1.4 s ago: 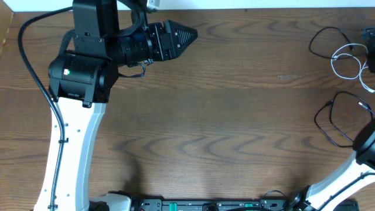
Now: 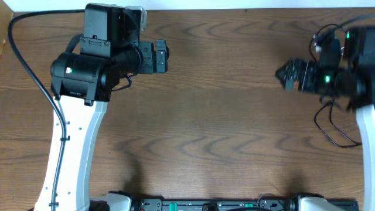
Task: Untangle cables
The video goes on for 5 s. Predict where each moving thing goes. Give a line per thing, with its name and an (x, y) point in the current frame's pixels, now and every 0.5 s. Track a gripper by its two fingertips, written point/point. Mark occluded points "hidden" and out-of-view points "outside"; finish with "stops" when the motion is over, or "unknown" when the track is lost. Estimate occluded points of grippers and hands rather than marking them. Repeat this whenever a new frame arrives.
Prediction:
robot's left gripper: (133, 52)/(167, 53) (133, 52)/(167, 53) (132, 52)/(166, 53) (132, 52)/(166, 53) (132, 52)/(166, 53) (132, 52)/(166, 53) (130, 53)/(165, 54) (119, 68)/(153, 71) (112, 105)/(145, 110) (114, 118)/(144, 120) (113, 119)/(144, 120)
robot's right gripper: (275, 76)/(306, 81) (286, 118)/(324, 113) (279, 108)/(316, 95) (268, 121)/(301, 110) (265, 124)/(297, 114) stops

